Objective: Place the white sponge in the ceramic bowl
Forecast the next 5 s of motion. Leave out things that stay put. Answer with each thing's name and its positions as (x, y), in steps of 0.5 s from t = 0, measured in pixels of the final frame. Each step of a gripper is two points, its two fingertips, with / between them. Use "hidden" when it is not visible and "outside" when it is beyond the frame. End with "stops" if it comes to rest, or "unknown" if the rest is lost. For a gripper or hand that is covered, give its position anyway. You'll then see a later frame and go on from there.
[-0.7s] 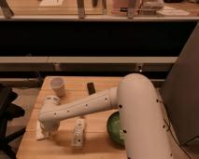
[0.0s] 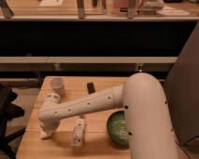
white sponge: (47, 130) (48, 127) (48, 125) (51, 124) (57, 121) (62, 119) (68, 117) (74, 114) (81, 111) (90, 110) (101, 111)
robot's right gripper: (52, 132)/(49, 132) (52, 130)/(50, 130) (53, 128)/(50, 128) (56, 126)/(53, 126) (62, 124)/(59, 123) (67, 122)/(65, 122) (71, 119)/(69, 119) (79, 116)/(77, 116) (87, 115)/(85, 114) (98, 114)/(96, 113) (107, 116)/(105, 115)

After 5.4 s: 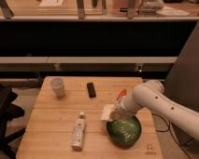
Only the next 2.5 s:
white sponge: (108, 113) (110, 113) (113, 114) (115, 115) (118, 121) (122, 129)
robot's right gripper: (114, 118)/(112, 117) (117, 119)/(116, 117) (120, 120)/(117, 118) (126, 125)/(114, 116) (129, 127)/(114, 116) (132, 129)/(114, 115)

